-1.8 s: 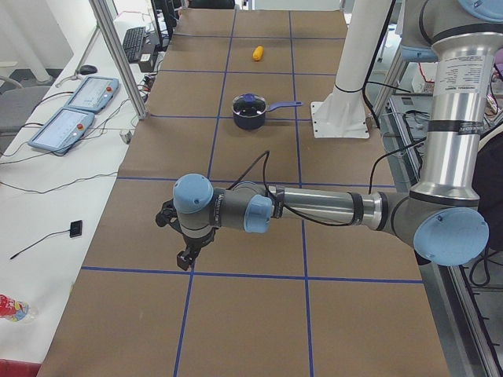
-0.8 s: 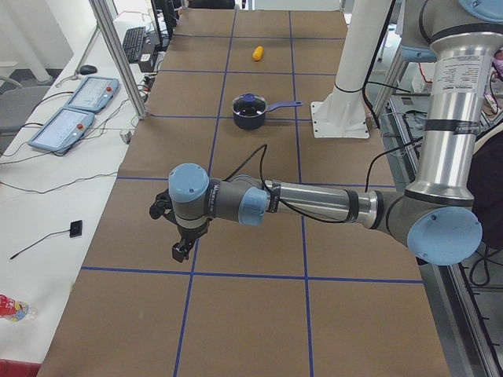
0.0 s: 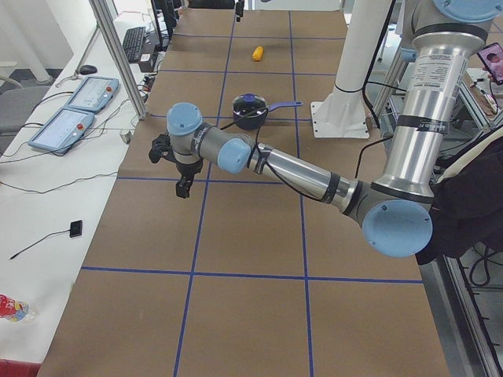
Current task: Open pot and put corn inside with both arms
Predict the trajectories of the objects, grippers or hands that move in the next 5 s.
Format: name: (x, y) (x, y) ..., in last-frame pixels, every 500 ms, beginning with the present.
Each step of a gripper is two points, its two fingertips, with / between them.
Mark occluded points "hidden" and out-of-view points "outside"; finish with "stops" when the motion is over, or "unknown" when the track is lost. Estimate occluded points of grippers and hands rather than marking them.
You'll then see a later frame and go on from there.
robot's left gripper: (186, 195)/(197, 173) (195, 161)/(202, 141) (204, 138)/(208, 120) (217, 119)/(217, 102) (227, 107)/(226, 92) (232, 97)/(229, 83) (235, 95)/(233, 82) (238, 95)/(236, 81) stops
robot's right gripper: (239, 22)/(241, 17) (246, 30)/(246, 25) (251, 37)/(245, 31) (256, 47)/(249, 41) (258, 51)/(251, 45) (260, 54)/(252, 47) (262, 56)/(255, 49) (264, 57)/(256, 51) stops

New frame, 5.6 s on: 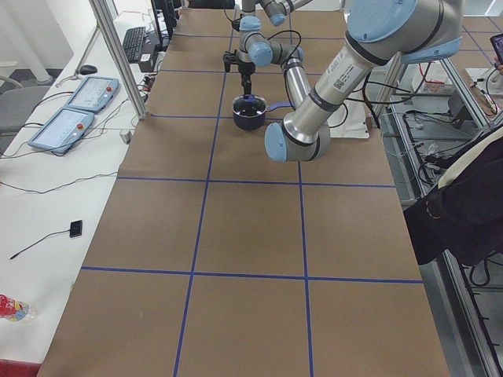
glass lid with blue knob: (249, 104) (249, 104) (249, 104) (249, 104) (250, 102) (251, 101) (247, 113) (241, 129) (236, 145) (235, 169) (234, 194)
yellow corn cob: hidden (248, 45) (248, 44) (247, 42) (246, 42) (245, 41) (243, 46) (239, 52) (236, 58) (241, 69) (246, 79)
robot's left gripper: (246, 99)/(244, 87) (251, 102)/(250, 90) (251, 105)/(250, 94) (250, 107)/(249, 96) (250, 104)/(250, 96) (252, 102)/(251, 94) (250, 109)/(250, 100) (241, 122)/(244, 113) (234, 146)/(238, 136) (230, 171)/(236, 160) (228, 199)/(234, 187)
robot's right gripper: (253, 51)/(250, 49) (249, 49)/(246, 46) (248, 47)/(245, 45) (247, 46)/(244, 44) (247, 46)/(244, 43) (246, 45)/(243, 43) (239, 45)/(237, 42) (234, 52)/(232, 50) (236, 64)/(235, 61) (241, 77)/(241, 73) (247, 87)/(247, 82)

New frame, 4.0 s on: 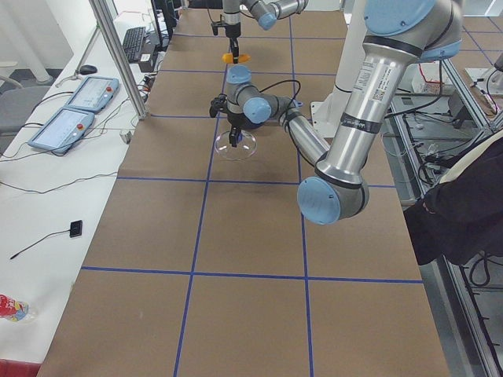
glass lid with blue knob: (236, 145) (235, 169) (234, 193) (234, 207) (234, 210) stops
yellow corn cob: (236, 58) (241, 69) (246, 79) (249, 85) (249, 86) (249, 88) (247, 93) (247, 99) (251, 103) (249, 108) (248, 112)
robot's left gripper: (234, 146)/(238, 136) (231, 171)/(236, 160) (228, 199)/(234, 187) (231, 210)/(238, 198) (231, 213)/(238, 201) (231, 213)/(238, 199) (227, 208)/(237, 190) (226, 203)/(235, 184) stops
robot's right gripper: (236, 64)/(235, 60) (241, 77)/(241, 73) (247, 86)/(247, 82) (248, 92)/(247, 87) (248, 92)/(248, 88) (248, 94)/(248, 90) (246, 98)/(246, 94) (246, 105)/(245, 100) (251, 109)/(250, 104) (248, 109)/(247, 100) (229, 91)/(229, 81)

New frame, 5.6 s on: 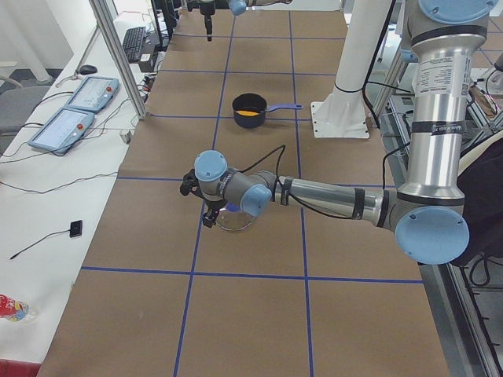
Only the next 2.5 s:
robot's left gripper: (213, 222)/(225, 201) (213, 238)/(226, 215) (216, 246)/(228, 223) stops
robot's right gripper: (210, 42)/(209, 36) (219, 24)/(218, 18) (231, 16)/(230, 10) (238, 8)/(238, 2) stops

